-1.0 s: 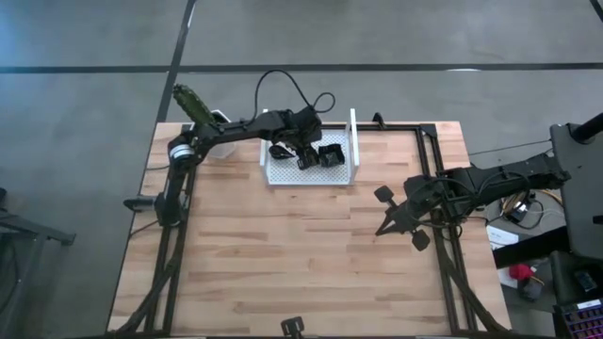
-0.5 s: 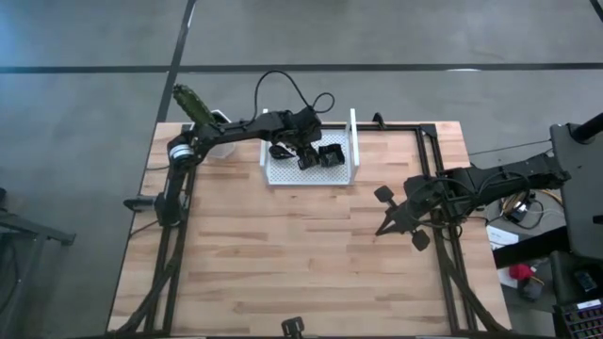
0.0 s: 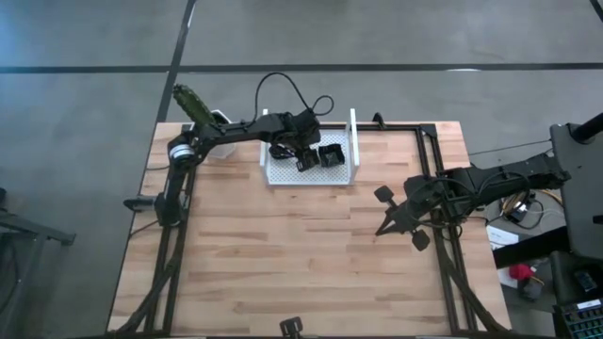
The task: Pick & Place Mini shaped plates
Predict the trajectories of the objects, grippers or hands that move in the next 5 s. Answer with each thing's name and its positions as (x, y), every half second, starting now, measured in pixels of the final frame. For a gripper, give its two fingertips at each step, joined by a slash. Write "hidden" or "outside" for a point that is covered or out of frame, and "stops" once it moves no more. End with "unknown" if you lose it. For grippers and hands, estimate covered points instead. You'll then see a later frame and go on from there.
robot's left gripper: (308, 148)/(308, 149) (307, 143)/(309, 148) (297, 151)/(298, 155) (299, 153)/(300, 158) (296, 153)/(297, 158) (301, 150)/(303, 155) (303, 149)/(304, 153) (311, 148)/(311, 148) (302, 176)/(302, 176) (273, 182)/(273, 182) (251, 179)/(251, 179)
robot's right gripper: (376, 235)/(376, 235) (376, 235)/(376, 235) (376, 235)/(376, 235) (376, 235)/(376, 235) (376, 235)/(376, 235) (376, 235)/(376, 235) (377, 234)/(377, 234) (390, 226)/(390, 226) (403, 220)/(403, 220) (412, 217)/(412, 217) (420, 207)/(420, 207)

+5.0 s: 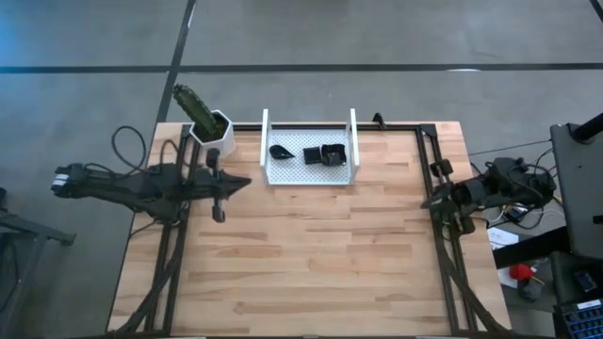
robot's left gripper: (251, 179)/(251, 179) (232, 176)/(232, 176) (216, 173)/(216, 173) (219, 179)/(219, 179) (232, 189)/(232, 189) (236, 194)/(236, 194) stops
robot's right gripper: (420, 207)/(420, 207) (429, 204)/(429, 204) (430, 204)/(430, 204) (429, 202)/(429, 202) (404, 205)/(404, 205) (389, 214)/(389, 214) stops

